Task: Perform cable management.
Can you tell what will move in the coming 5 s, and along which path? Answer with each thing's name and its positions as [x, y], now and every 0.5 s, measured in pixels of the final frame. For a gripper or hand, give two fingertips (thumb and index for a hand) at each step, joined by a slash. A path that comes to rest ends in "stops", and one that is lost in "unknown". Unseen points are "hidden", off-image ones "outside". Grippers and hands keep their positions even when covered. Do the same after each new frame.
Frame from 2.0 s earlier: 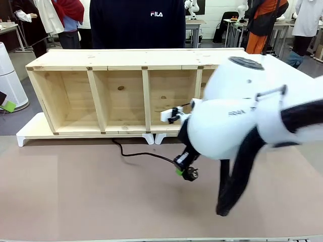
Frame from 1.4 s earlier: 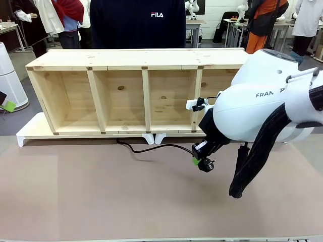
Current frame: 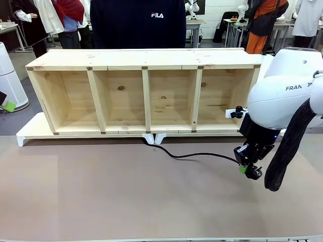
black power cable with plug: [205, 154] [205, 155] [210, 150] [220, 142] [225, 131] [229, 120] [226, 116] [223, 116] stops
robot's right gripper: [246, 171]/[242, 172] [246, 171]/[242, 172] [254, 163]/[250, 164] [285, 153]/[281, 153] [296, 139]/[291, 139] [293, 117]/[289, 117] [281, 99]/[276, 100] [274, 90]/[270, 91] stops

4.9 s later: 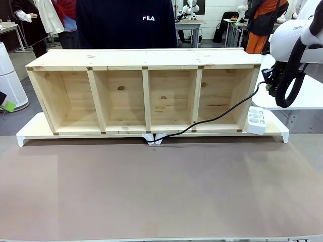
black power cable with plug: [222, 115] [222, 115] [222, 115] [222, 115] [222, 115] [222, 115] [221, 118] [221, 126] [219, 136] [217, 142] [217, 141]
human hand: outside outside outside [256, 97]/[271, 104] [257, 96]/[270, 103] [259, 95]/[269, 101] [260, 94]/[269, 101] [259, 92]/[272, 103] [259, 92]/[268, 103] [260, 94]/[258, 99] [260, 96]/[261, 100]
robot's right gripper: [272, 90]/[268, 90] [272, 90]/[268, 90] [272, 90]/[268, 90] [272, 90]/[268, 90] [272, 90]/[268, 90] [272, 89]/[268, 90] [277, 89]/[264, 90] [283, 89]/[262, 90] [285, 87]/[262, 88] stops

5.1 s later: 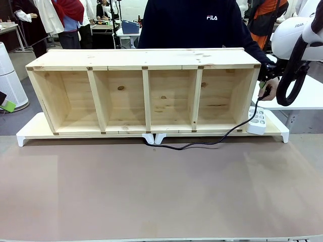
black power cable with plug: [217, 141] [220, 136] [220, 139] [218, 140] [215, 142] [216, 136] [225, 141] [239, 158] [236, 170] [235, 173] [235, 173]
human hand: [260, 96]/[262, 100] [266, 100]/[267, 103] [265, 99]/[266, 102] [261, 94]/[262, 98] [256, 92]/[257, 100] [263, 100]/[267, 106] [271, 101]/[279, 102] [274, 94]/[287, 92] [256, 102]/[261, 106] [260, 112]/[264, 106] [262, 115]/[265, 109]

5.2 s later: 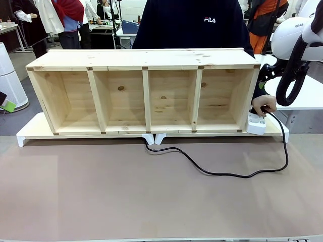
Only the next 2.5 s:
black power cable with plug: [236, 173] [235, 173] [229, 172] [220, 169] stops
human hand: [262, 115]/[266, 110] [263, 113]/[266, 112] [261, 109]/[266, 114] [257, 104]/[263, 112] outside outside

